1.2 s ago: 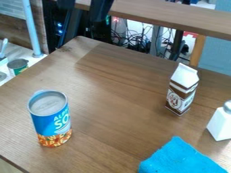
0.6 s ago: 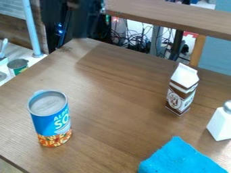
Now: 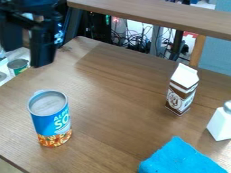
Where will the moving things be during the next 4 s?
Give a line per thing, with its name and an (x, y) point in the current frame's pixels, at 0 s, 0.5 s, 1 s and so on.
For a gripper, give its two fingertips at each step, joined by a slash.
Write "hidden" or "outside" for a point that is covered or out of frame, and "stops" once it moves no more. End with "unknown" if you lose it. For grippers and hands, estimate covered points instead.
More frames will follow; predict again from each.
blue alphabet soup can: (50, 118) (50, 118) (50, 118) (52, 116) (54, 113) (64, 98) (76, 85) (88, 76) (98, 69)
black robot gripper: (12, 50)/(40, 66) (0, 95)/(8, 114) (0, 129)/(8, 147) (5, 130)/(23, 146) (13, 123)/(36, 138) (33, 104)/(55, 116) (50, 88)/(72, 98) (62, 79)/(83, 89) (73, 72)/(93, 82)

